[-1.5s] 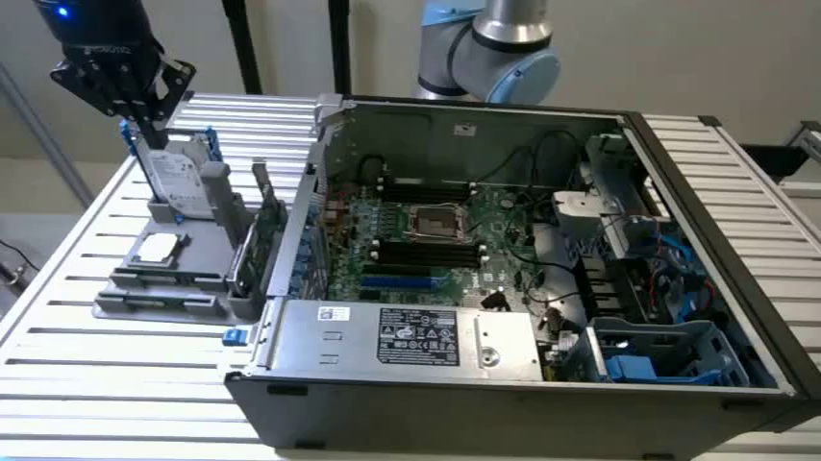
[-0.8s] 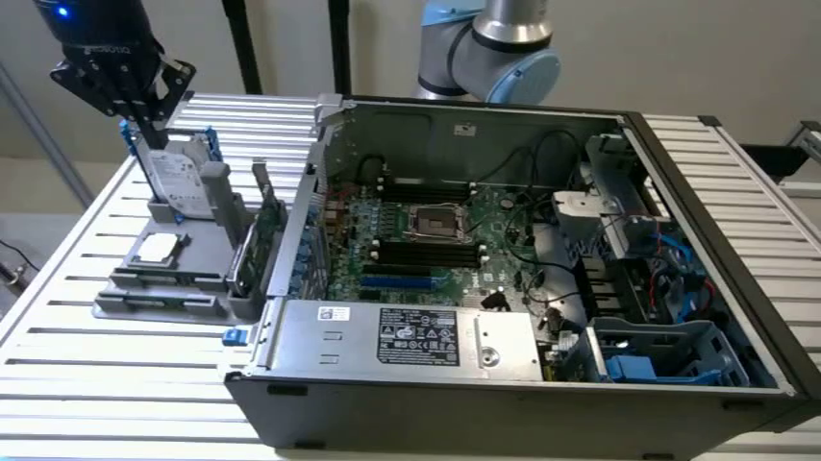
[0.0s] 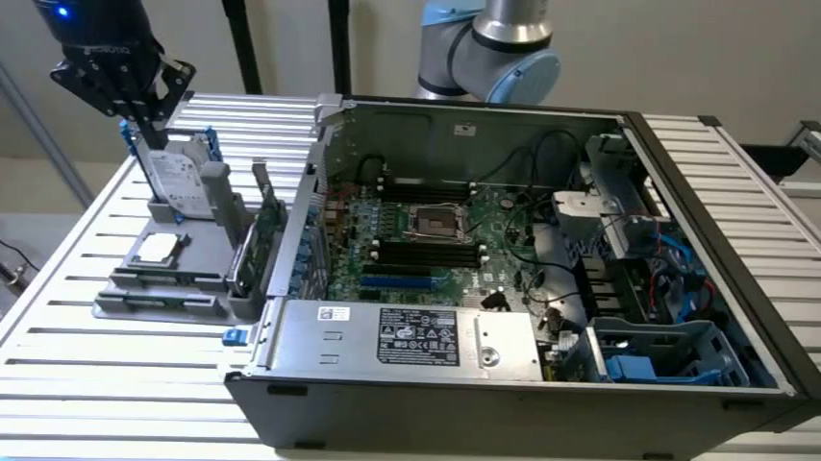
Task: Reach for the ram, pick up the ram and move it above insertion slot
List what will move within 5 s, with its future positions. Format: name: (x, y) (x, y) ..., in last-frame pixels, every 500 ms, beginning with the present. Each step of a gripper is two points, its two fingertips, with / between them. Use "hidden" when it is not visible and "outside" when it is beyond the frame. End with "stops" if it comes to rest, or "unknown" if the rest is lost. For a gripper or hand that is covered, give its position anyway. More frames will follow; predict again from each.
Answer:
gripper: (162, 145)/(161, 145) (158, 153)/(157, 153) (150, 166)/(149, 166) (142, 178)/(141, 178) (134, 190)/(134, 190) (129, 199)/(128, 199) stops

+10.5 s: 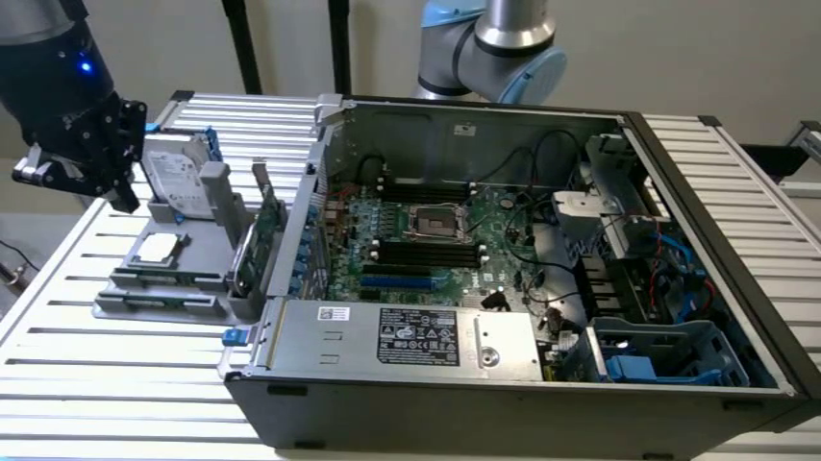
gripper: (129, 210)/(129, 210) (126, 210)/(126, 210) (128, 207)/(122, 214) (133, 205)/(116, 223) (135, 211)/(118, 229) (137, 218)/(121, 236) (139, 226)/(123, 244) (140, 235)/(125, 253) (142, 243)/(127, 262) (144, 251)/(130, 270) (146, 258)/(132, 277)

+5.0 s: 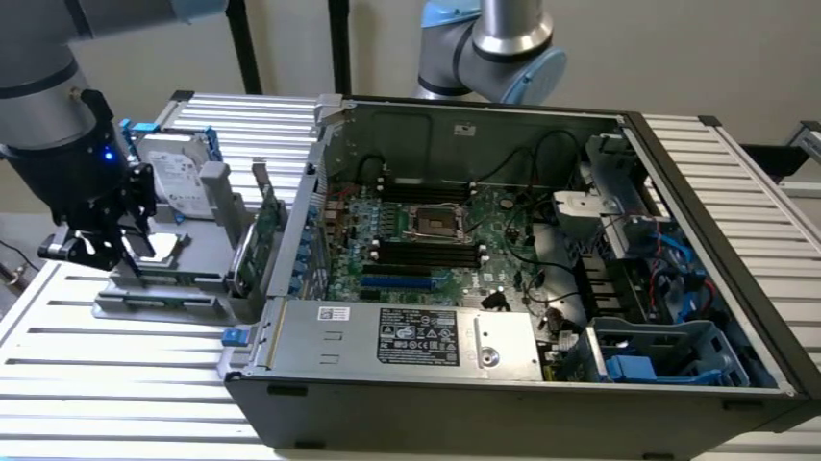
gripper: (146, 258)/(132, 277) (148, 264)/(136, 283) (151, 269)/(139, 288) (153, 275)/(142, 294) (156, 280)/(145, 299) (158, 285)/(148, 304) (161, 289)/(151, 308) (162, 291)/(153, 310) stops

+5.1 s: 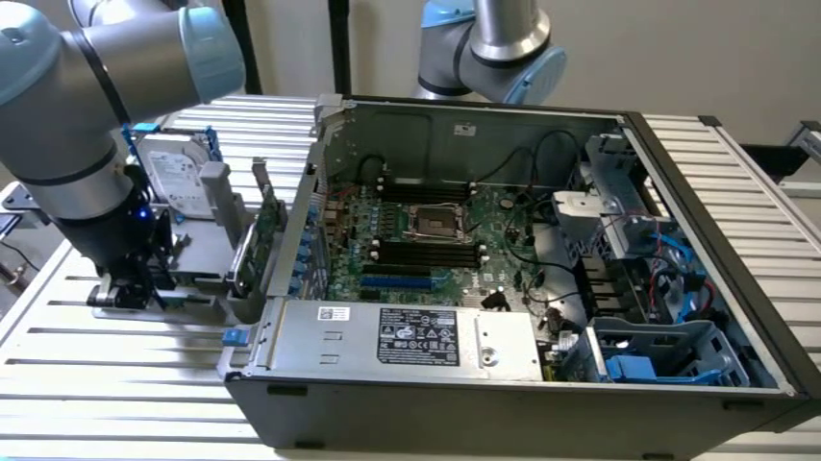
green RAM stick: (158, 300) (158, 300) (158, 300) (158, 300) (158, 299) (159, 299) (159, 298) (159, 298) (157, 296) (155, 288) (152, 278)
gripper: (166, 293)/(158, 312) (165, 293)/(156, 312) (166, 293)/(158, 312) (167, 293)/(158, 312) (164, 301)/(162, 305) (163, 302)/(162, 304) (163, 302)/(162, 304) (163, 302)/(162, 304) (162, 299)/(161, 301) (159, 294)/(157, 296) (153, 284)/(151, 286)

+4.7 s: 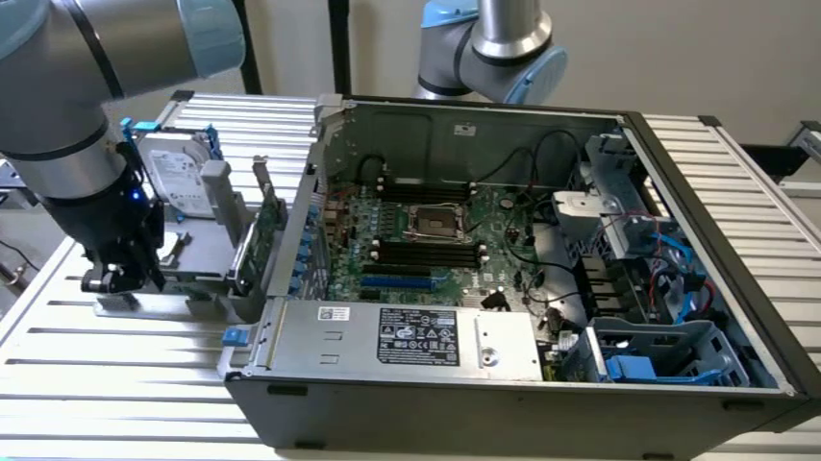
green RAM stick: (154, 286) (151, 273) (148, 261) (144, 249) (143, 236) (144, 220) (146, 204) (158, 189) (178, 178) (201, 171) (225, 167)
gripper: (156, 290)/(155, 293) (150, 279)/(149, 281) (145, 267)/(144, 270) (145, 254)/(144, 257) (149, 240)/(148, 242) (154, 224)/(153, 227) (161, 207)/(159, 210) (171, 190)/(170, 193) (191, 178)/(190, 180) (215, 171)/(214, 173) (240, 167)/(239, 170)

